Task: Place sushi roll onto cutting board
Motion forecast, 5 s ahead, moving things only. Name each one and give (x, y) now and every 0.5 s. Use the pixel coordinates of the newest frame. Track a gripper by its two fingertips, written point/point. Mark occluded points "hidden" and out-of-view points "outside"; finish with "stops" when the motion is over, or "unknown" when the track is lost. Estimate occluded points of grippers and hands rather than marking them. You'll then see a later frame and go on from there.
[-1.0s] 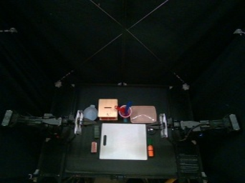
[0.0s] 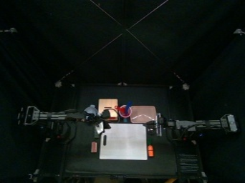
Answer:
robot's left gripper: (110, 126)/(110, 126) (108, 130)/(108, 130) (96, 128)/(98, 129) (92, 132)/(101, 134) (95, 130)/(103, 131) (94, 131)/(102, 131) (95, 130)/(102, 131) (98, 132)/(105, 133) (113, 136)/(120, 137) (123, 135)/(130, 137) (123, 135)/(131, 136)

